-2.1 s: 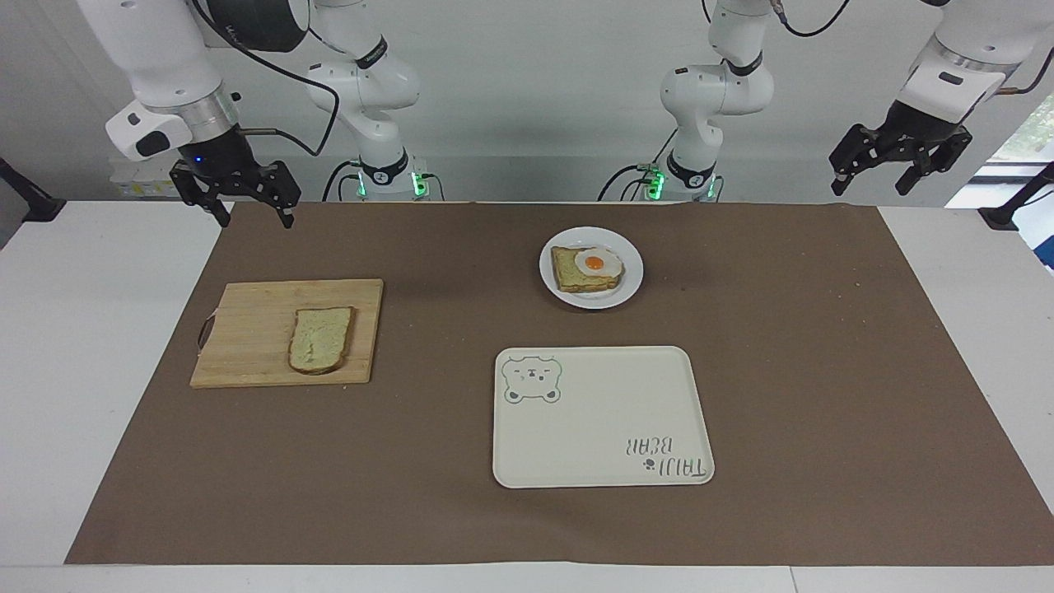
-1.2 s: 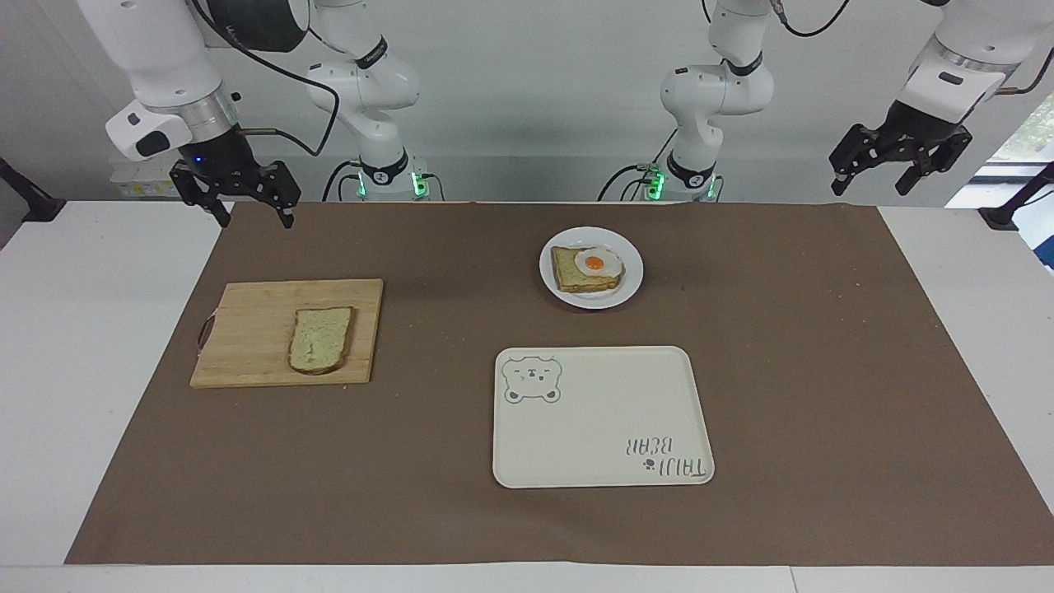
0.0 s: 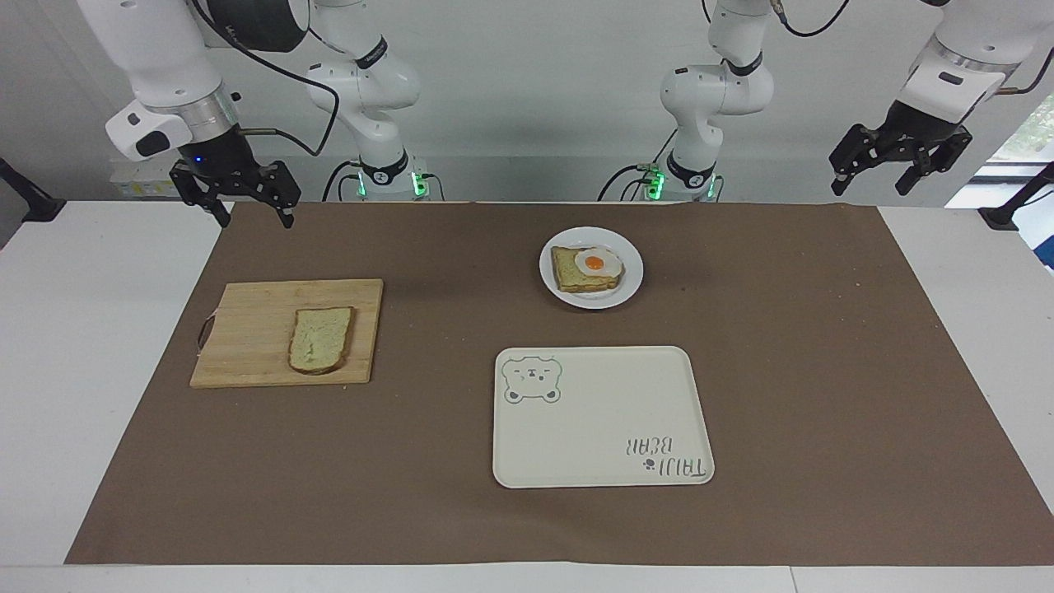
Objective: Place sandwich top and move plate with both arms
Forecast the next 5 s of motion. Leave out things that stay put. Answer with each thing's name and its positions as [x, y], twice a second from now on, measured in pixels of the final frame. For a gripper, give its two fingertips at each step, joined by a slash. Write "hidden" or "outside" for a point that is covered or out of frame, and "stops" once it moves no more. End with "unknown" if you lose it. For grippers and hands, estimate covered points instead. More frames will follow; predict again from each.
robot's right gripper: [227, 223]/[287, 224] [229, 223]/[288, 223] [236, 226]/[295, 226] [244, 246]/[302, 246] [251, 274]/[307, 274] [261, 324]/[315, 324] [268, 353]/[319, 352] [274, 366]/[318, 361] [283, 362]/[324, 357] [295, 362]/[311, 360] [299, 362]/[306, 361]

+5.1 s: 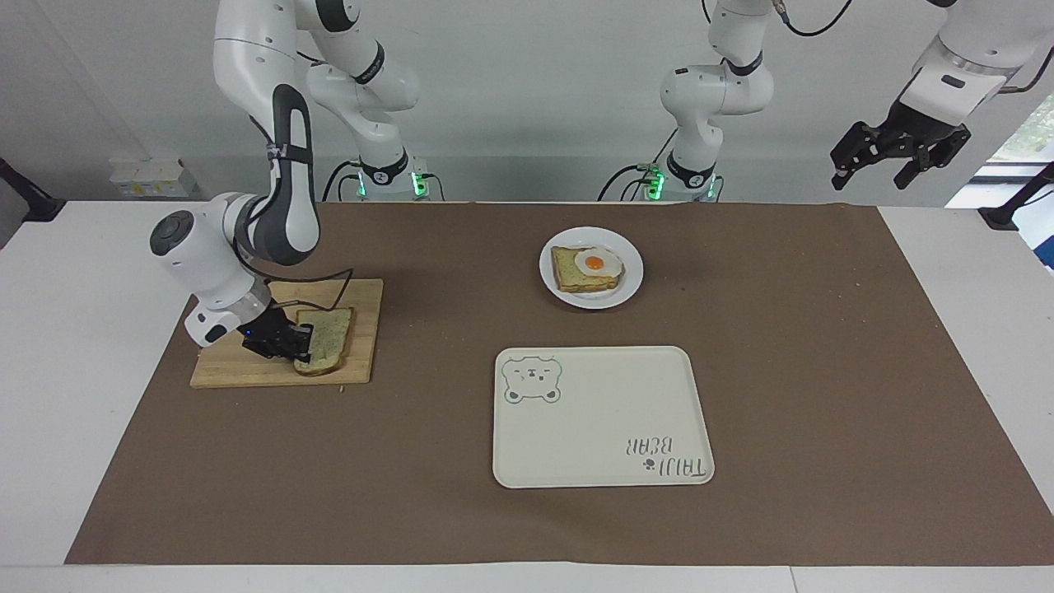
plain bread slice: [323, 341] [329, 341] [332, 329] [432, 299] [503, 290] [549, 274] [591, 255] [602, 272] [601, 278] stops
robot's left gripper: [840, 184]/[898, 183] [839, 184]/[897, 182] [838, 184]/[896, 183] [832, 183]/[889, 184] [829, 183]/[885, 185] [829, 183]/[886, 185] [830, 184]/[887, 186] [830, 184]/[887, 186] [820, 184]/[878, 187] stops
robot's right gripper: [299, 362]/[306, 361] [305, 357]/[312, 355] [316, 332]/[323, 330] [411, 312]/[418, 310] [489, 296]/[497, 294] [541, 278]/[548, 277] [577, 267]/[584, 265] [589, 284]/[596, 283] [585, 293]/[591, 292] [575, 295]/[589, 293] [545, 307]/[586, 296]

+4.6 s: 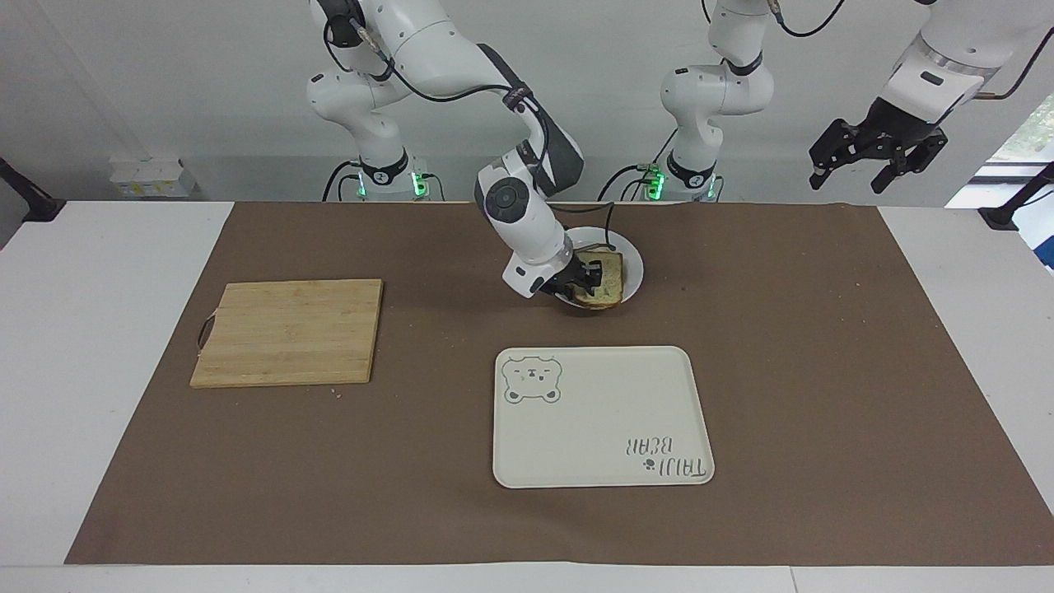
robot's left gripper: [817, 184]/[875, 187] [816, 184]/[873, 187] [798, 187]/[851, 195] [739, 216]/[779, 230] [698, 240]/[727, 258] [664, 260]/[684, 279] [638, 278]/[654, 291] [631, 281]/[639, 287] [624, 277]/[629, 282] [625, 275]/[627, 277] [646, 281]/[647, 282]
robot's right gripper: [572, 296]/[590, 293] [542, 308]/[584, 298] [482, 310]/[529, 302] [426, 308]/[478, 305] [378, 287]/[434, 287] [340, 256]/[396, 259] [286, 235]/[342, 241] [261, 225]/[319, 228] [253, 213]/[309, 216] [235, 213]/[292, 217] [233, 216]/[292, 217]

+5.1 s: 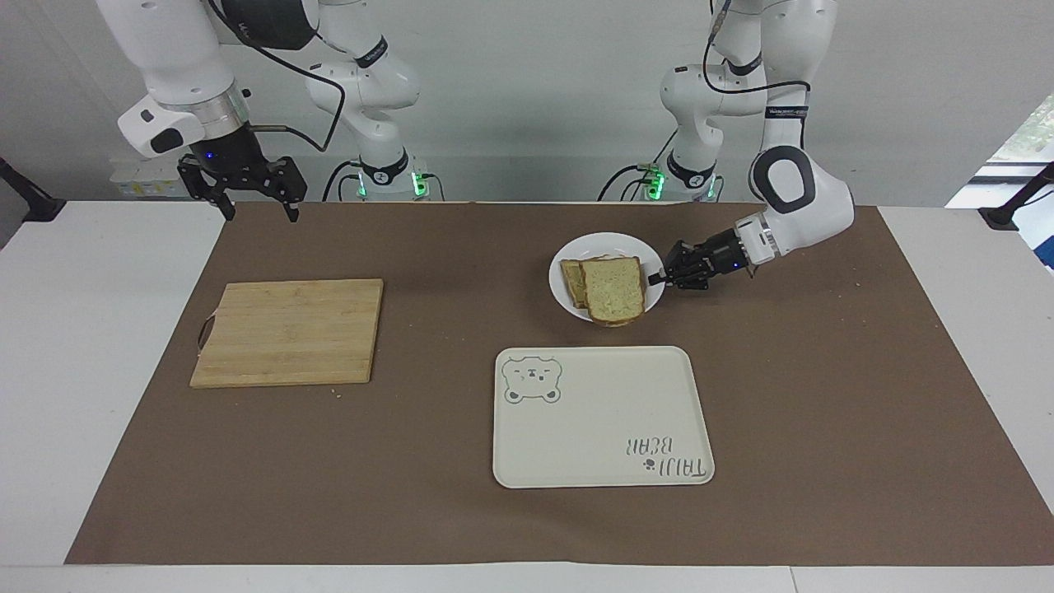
plain bread slice: [613, 290] [628, 342] [625, 401] [615, 427] stops
white round plate: [606, 277] [617, 329] [613, 386] [603, 409] stops
egg-topped bread slice: [598, 280] [606, 334] [602, 391] [593, 414] stops
robot's left gripper: [650, 285]/[651, 287] [666, 326]/[667, 328] [665, 390]/[666, 391] [650, 412]/[651, 413] [644, 408]/[645, 409] [647, 403]/[653, 409] [661, 398]/[674, 406] [722, 370]/[762, 388] [796, 304]/[854, 323] [818, 230]/[883, 246] [820, 169]/[885, 183]

